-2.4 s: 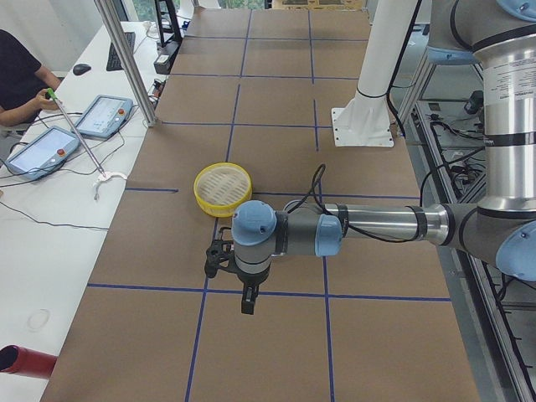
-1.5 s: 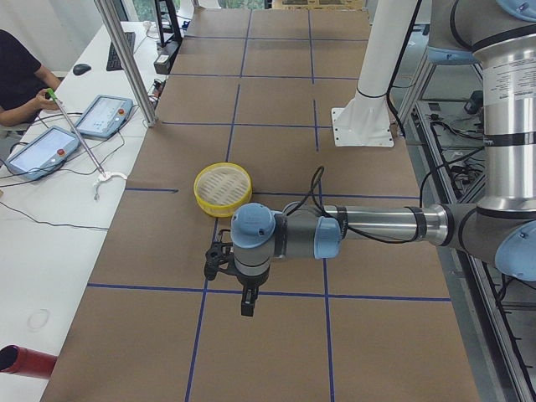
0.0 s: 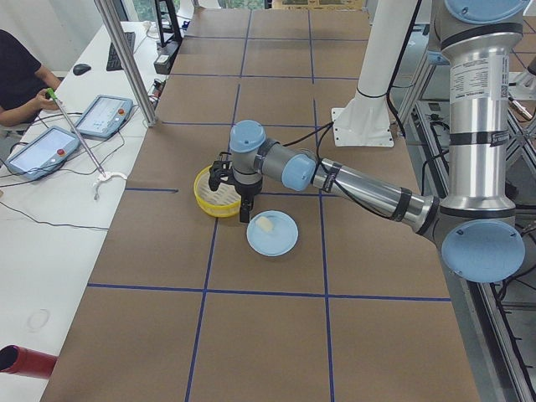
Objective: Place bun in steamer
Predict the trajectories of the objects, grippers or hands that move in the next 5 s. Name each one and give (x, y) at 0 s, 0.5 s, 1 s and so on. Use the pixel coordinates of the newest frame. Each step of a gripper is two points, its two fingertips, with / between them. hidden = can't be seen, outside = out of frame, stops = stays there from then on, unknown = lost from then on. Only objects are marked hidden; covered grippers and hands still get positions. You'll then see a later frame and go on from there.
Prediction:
robot's left gripper: (246, 222)/(251, 198) (254, 221)/(257, 200) (261, 229)/(265, 209) (262, 232)/(267, 213) (261, 234)/(266, 214) (262, 236)/(266, 217) (261, 237)/(265, 219) (260, 234)/(265, 216) (261, 234)/(265, 218) (262, 229)/(265, 221) (265, 223)/(266, 221)

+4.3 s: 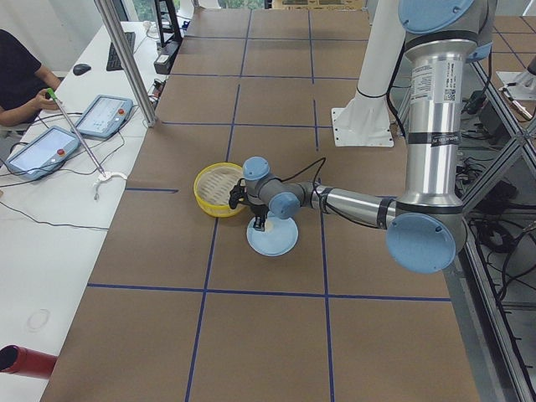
pale cream bun: (265, 224) (267, 219) (267, 213) (258, 199) (235, 167) (227, 171) (222, 176) (224, 182) stops
robot's left gripper: (262, 232)/(265, 219) (265, 225)/(265, 223) (267, 215)/(268, 213) (249, 195)/(250, 192) (230, 165)/(231, 162) (224, 169)/(225, 166) (223, 182)/(224, 180) (224, 187)/(225, 184) (226, 188)/(228, 183) (224, 189)/(229, 176) (219, 173)/(226, 154)

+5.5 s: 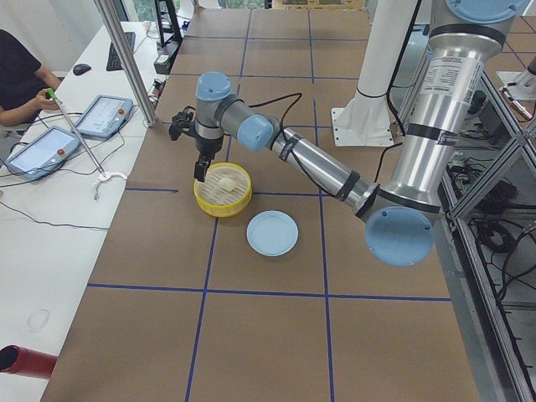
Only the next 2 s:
robot's left gripper: (202, 182)/(211, 161) (213, 260)/(224, 234) (241, 305)/(247, 274) (246, 309)/(250, 277) (245, 307)/(250, 276)

